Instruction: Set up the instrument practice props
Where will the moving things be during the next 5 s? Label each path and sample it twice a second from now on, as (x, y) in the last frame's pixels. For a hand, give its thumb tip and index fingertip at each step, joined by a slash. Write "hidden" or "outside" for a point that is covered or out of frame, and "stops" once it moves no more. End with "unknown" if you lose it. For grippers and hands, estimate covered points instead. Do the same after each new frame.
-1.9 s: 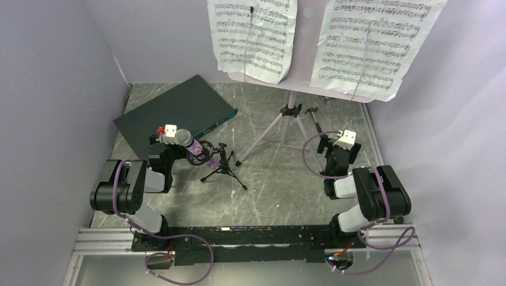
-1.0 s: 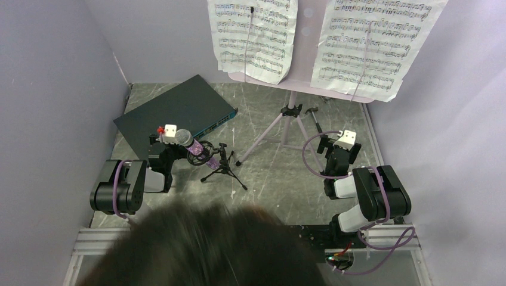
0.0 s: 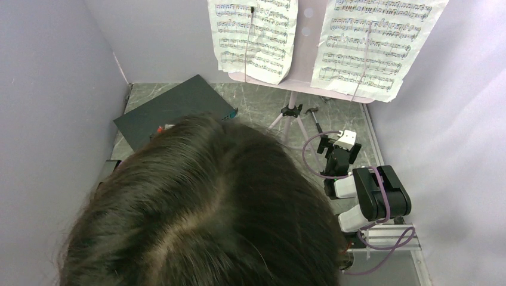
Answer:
sheet music page: (252, 39) (247, 57) (226, 122) hidden hidden hidden hidden (237, 262) hidden hidden hidden
sheet music page: (373, 47) (375, 54) (381, 78) hidden hidden hidden hidden hidden hidden hidden hidden
dark flat network switch: (176, 117) (176, 117) (176, 117) (176, 117) (176, 117) (176, 117) (176, 117) (176, 117) (179, 116) (185, 115) (208, 110)
hand on the left: outside (214, 118)/(205, 109) (207, 164)/(190, 164) outside outside outside outside outside outside (126, 192)/(117, 182) (124, 191)/(115, 181)
hand on the right: outside (319, 139)/(329, 133) outside outside outside outside outside (276, 109)/(306, 100) (253, 119)/(277, 105) (224, 130)/(237, 110) (221, 116)/(229, 111)

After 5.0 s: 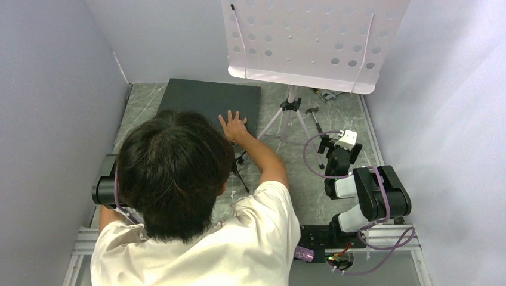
pink perforated music stand: (309, 69) (309, 69) (309, 68) (303, 65) (288, 79) (291, 85) (291, 83) (288, 88) (281, 87) (281, 93) (272, 93)
black tripod microphone stand: (224, 164) (224, 164) hidden hidden hidden hidden hidden hidden hidden (201, 141) (201, 141)
hand on the left: (125, 190)/(115, 179) (106, 231)/(97, 229) outside outside outside (203, 73)/(194, 67) (202, 38)/(186, 43) (200, 62)/(183, 64) (199, 53)/(186, 57) (209, 69)/(197, 68) outside
hand on the right: (220, 116)/(229, 111) (239, 125)/(221, 130) (235, 130)/(225, 133) (266, 118)/(298, 109) (275, 134)/(289, 129) outside outside outside outside outside outside

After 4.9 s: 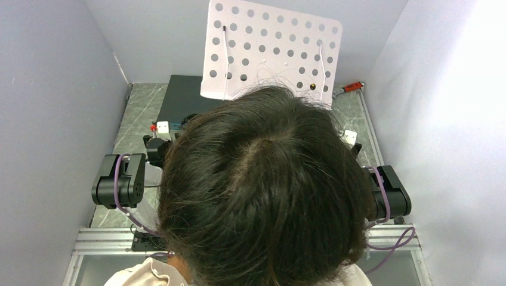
pink perforated music stand: (269, 88) (283, 105) (285, 114) (282, 122) (293, 130) (306, 138) (316, 144) stops
sheet music page: hidden hidden hidden hidden hidden hidden hidden hidden (259, 140) (247, 151) (247, 151)

